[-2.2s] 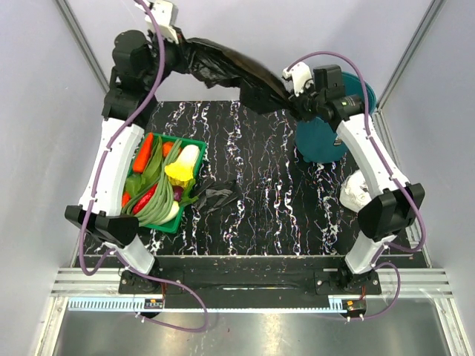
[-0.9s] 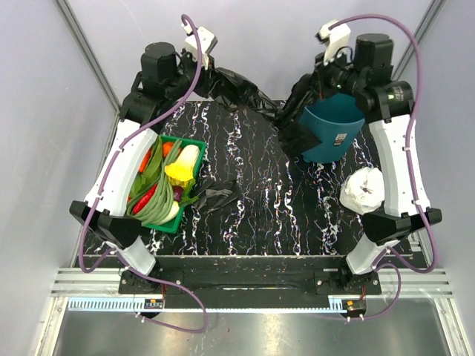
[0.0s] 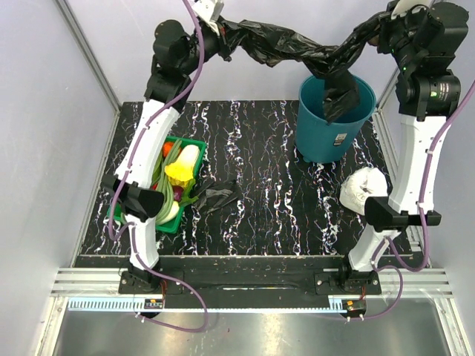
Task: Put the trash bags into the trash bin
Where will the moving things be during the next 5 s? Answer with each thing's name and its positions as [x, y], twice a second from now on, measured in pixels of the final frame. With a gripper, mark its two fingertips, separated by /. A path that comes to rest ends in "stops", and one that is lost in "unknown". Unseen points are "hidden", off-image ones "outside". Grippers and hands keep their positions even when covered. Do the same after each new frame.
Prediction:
black trash bag: [310, 59] [323, 68] [321, 61] [316, 49] [324, 93] [324, 100] [328, 101] [328, 102] [327, 105] [324, 109] [323, 111]
robot's left gripper: [247, 26]/[247, 26] [258, 29]/[258, 29] [252, 18]/[252, 18] [250, 15]/[250, 15] [279, 72]/[279, 72] [280, 70]/[280, 71] [281, 74]/[281, 74] [275, 69]/[275, 70] [272, 77]/[273, 78] [278, 87]/[278, 87] [280, 91]/[280, 91]
robot's right gripper: [383, 18]/[383, 18] [377, 25]/[377, 25] [373, 9]/[373, 9] [371, 15]/[371, 15] [356, 73]/[356, 73] [372, 95]/[372, 95] [386, 106]/[386, 106] [394, 104]/[394, 104] [383, 122]/[383, 122] [377, 134]/[377, 134] [372, 129]/[372, 129]

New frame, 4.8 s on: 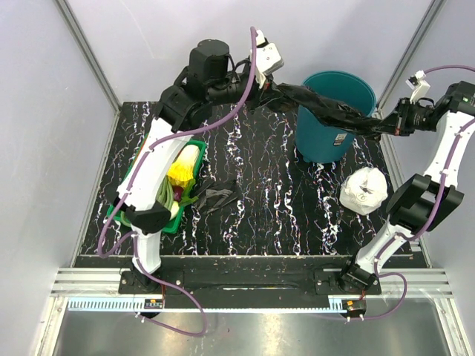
black trash bag: [324, 110] [323, 114] [327, 118] [331, 121] [332, 122] [332, 122] [334, 117] [336, 104] [332, 89] [332, 93] [332, 93]
robot's left gripper: [282, 92]/[282, 92] [280, 93]/[281, 95] [293, 99]/[293, 99] [294, 94]/[294, 94] [294, 93]/[294, 93] [294, 93]/[294, 93] [290, 93]/[290, 93] [287, 93]/[288, 95] [295, 89]/[295, 89] [294, 95]/[294, 95] [294, 94]/[294, 94]
robot's right gripper: [373, 129]/[373, 129] [370, 140]/[370, 140] [361, 139]/[374, 138] [344, 133]/[363, 119] [316, 135]/[330, 117] [321, 127]/[321, 127] [338, 101]/[338, 101] [355, 77]/[355, 77] [361, 68]/[361, 68] [354, 75]/[354, 75] [356, 71]/[356, 71]

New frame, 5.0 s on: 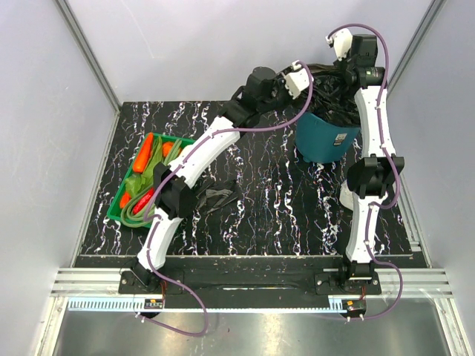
robot's left gripper: [294, 94]/[294, 94] [301, 92]/[307, 116] [319, 92]/[319, 118] [335, 101]/[334, 125] [340, 97]/[339, 119] [345, 106]/[343, 126] [347, 99]/[346, 120] [350, 113]/[347, 132] [347, 116]/[346, 126] [347, 117]/[346, 127] [341, 121]/[339, 131]
robot's right gripper: [356, 72]/[356, 72] [368, 70]/[368, 70] [361, 75]/[361, 75] [352, 79]/[352, 79] [346, 79]/[346, 79] [345, 79]/[345, 79] [345, 87]/[345, 87] [347, 88]/[347, 88] [349, 88]/[349, 88] [354, 90]/[354, 90] [355, 92]/[355, 92]

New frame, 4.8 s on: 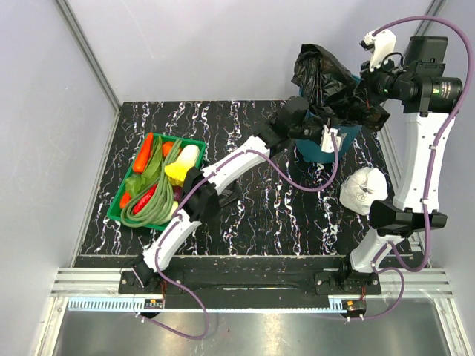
black trash bag: [338, 90] [338, 89] [336, 91] [331, 94] [312, 102] [295, 127] [293, 133] stops
teal trash bin: [335, 116] [334, 116] [333, 116] [326, 120] [304, 135] [286, 149] [283, 153] stops
robot's left gripper: [343, 121]/[341, 134] [342, 122]/[341, 126] [338, 122]/[338, 124] [326, 124]/[325, 126] [301, 130]/[300, 132] [278, 166]/[278, 168] [280, 166]/[280, 171] [281, 153]/[280, 162] [279, 153]/[276, 167] [281, 155]/[278, 168] [281, 159]/[279, 167]
robot's right gripper: [355, 92]/[355, 92] [355, 92]/[355, 92] [353, 93]/[353, 93] [353, 94]/[353, 94] [346, 99]/[346, 99] [333, 118]/[333, 118] stops

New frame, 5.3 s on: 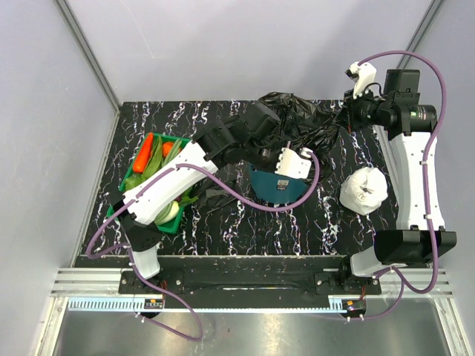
black trash bag: [294, 133] [294, 133] [294, 132] [292, 136] [289, 143] [288, 146] [289, 146] [288, 148] stops
robot's left gripper: [281, 159]/[279, 166] [281, 163]/[281, 163] [275, 162]/[275, 162] [258, 174]/[258, 174] [247, 195]/[247, 195] [248, 189]/[248, 189] [253, 191]/[253, 191] [261, 201]/[261, 201] [263, 202]/[263, 202] [255, 197]/[255, 197] [248, 188]/[248, 191]
robot's right gripper: [334, 121]/[334, 121] [335, 121]/[335, 121] [338, 121]/[338, 121] [339, 127]/[339, 127] [340, 141]/[340, 141] [335, 140]/[335, 140] [333, 144]/[333, 144] [332, 138]/[332, 138] [333, 135]/[333, 135] [335, 132]/[336, 132] [332, 134]/[336, 132]

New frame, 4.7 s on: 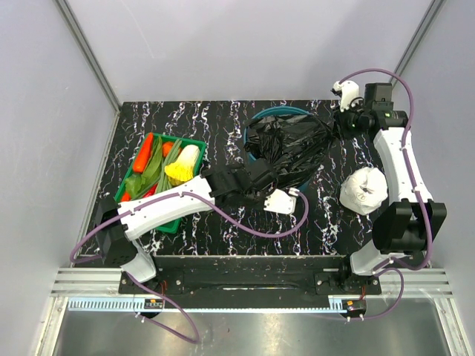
black trash bag: [288, 150] [287, 150] [286, 150] [286, 151] [286, 151] [286, 151] [286, 151] [286, 150] [286, 150] [279, 149] [276, 153]
robot's left gripper: [252, 195]/[252, 195] [247, 182]/[245, 201] [252, 182]/[251, 211] [217, 121]/[233, 147] [224, 120]/[240, 136] [234, 127]/[248, 144] [237, 137]/[250, 152] [243, 141]/[254, 155] [243, 141]/[253, 156] [241, 140]/[251, 156] [237, 135]/[249, 153]
robot's right gripper: [333, 133]/[336, 132] [333, 136]/[338, 133] [333, 138]/[344, 132] [332, 124]/[342, 118] [318, 119]/[327, 114] [314, 113]/[324, 107] [302, 100]/[311, 96] [287, 103]/[295, 97] [287, 111]/[293, 106] [293, 117]/[294, 116] [301, 124]/[303, 123]

